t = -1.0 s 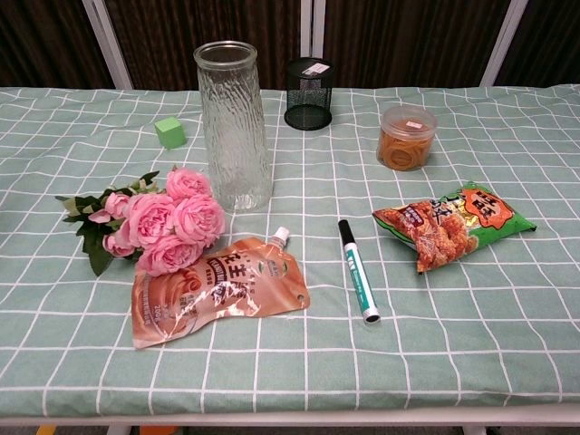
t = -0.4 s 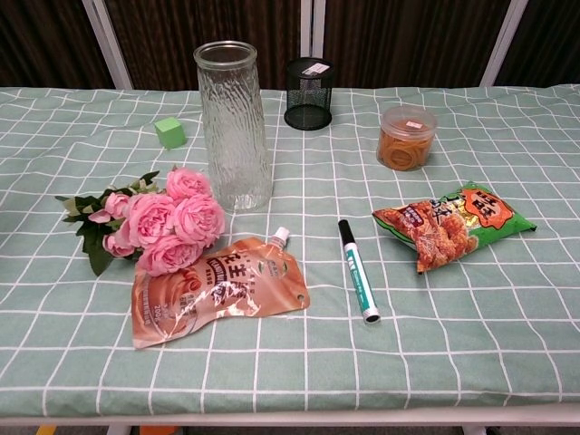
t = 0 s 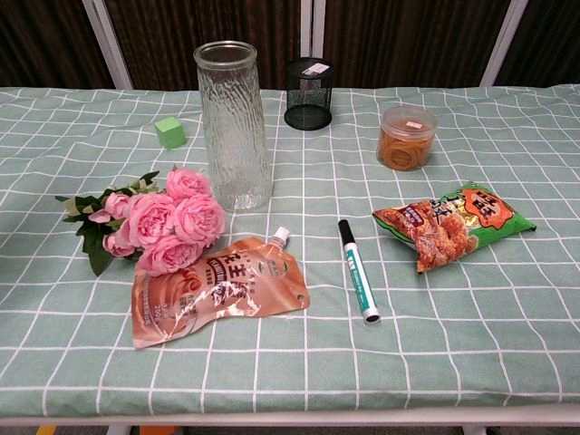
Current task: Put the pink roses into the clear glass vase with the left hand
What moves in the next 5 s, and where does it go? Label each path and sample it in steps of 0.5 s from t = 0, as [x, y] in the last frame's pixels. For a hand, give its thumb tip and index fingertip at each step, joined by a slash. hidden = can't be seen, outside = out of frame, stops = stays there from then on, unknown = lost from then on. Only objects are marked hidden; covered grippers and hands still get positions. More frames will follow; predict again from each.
pink rose bouquet: [149, 222] [149, 222] [149, 222] [150, 223] [135, 232] [111, 197] [38, 34] hidden hidden [192, 4] [206, 18]
left robot hand: outside [81, 236]/[141, 139] [124, 263]/[191, 168] [141, 270]/[200, 179] [136, 237]/[184, 189] [112, 196]/[161, 148] outside outside outside outside outside

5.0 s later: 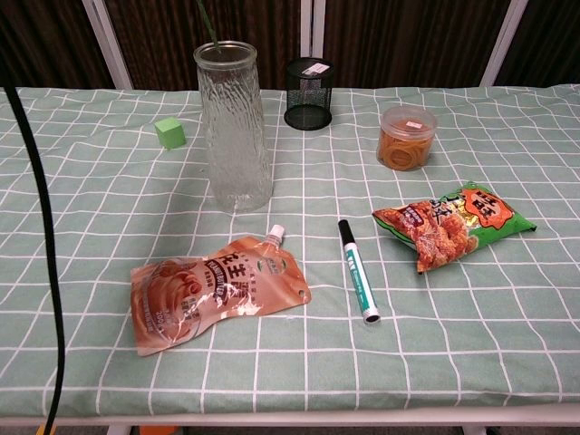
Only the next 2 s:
pink rose bouquet: [206, 18] [202, 22] [212, 25] [235, 33] [237, 38]

